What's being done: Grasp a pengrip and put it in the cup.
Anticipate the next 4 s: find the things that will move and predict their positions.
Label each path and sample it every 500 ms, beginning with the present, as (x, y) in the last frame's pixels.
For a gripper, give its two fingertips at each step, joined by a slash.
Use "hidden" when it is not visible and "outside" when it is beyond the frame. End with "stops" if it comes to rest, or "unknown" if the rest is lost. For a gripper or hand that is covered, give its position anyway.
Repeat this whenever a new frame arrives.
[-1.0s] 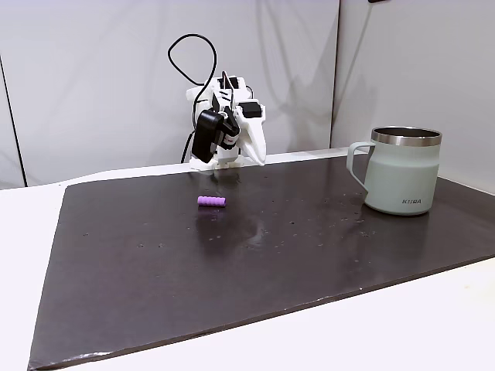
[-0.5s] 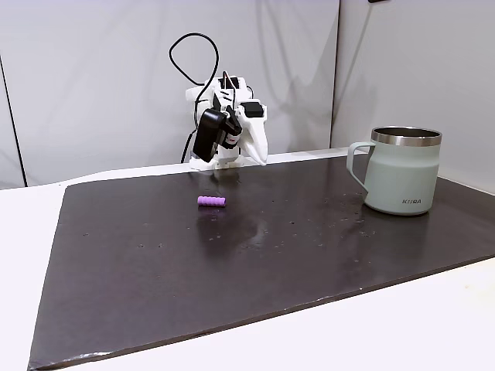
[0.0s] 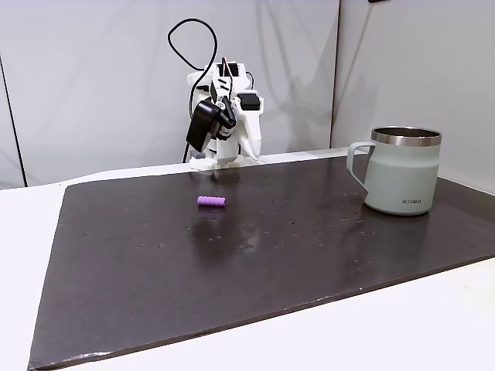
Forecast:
purple pen grip: (211, 201) (211, 201) (211, 201) (211, 201) (212, 200) (221, 184) (262, 150) (338, 118) (383, 105)
white robot gripper: (258, 159)/(254, 160) (241, 178)/(238, 176) (227, 187)/(226, 182) (213, 196)/(213, 188) (209, 203)/(209, 196) (217, 187)/(217, 183) (260, 153)/(257, 150) (338, 119)/(331, 119) (384, 106)/(376, 107)

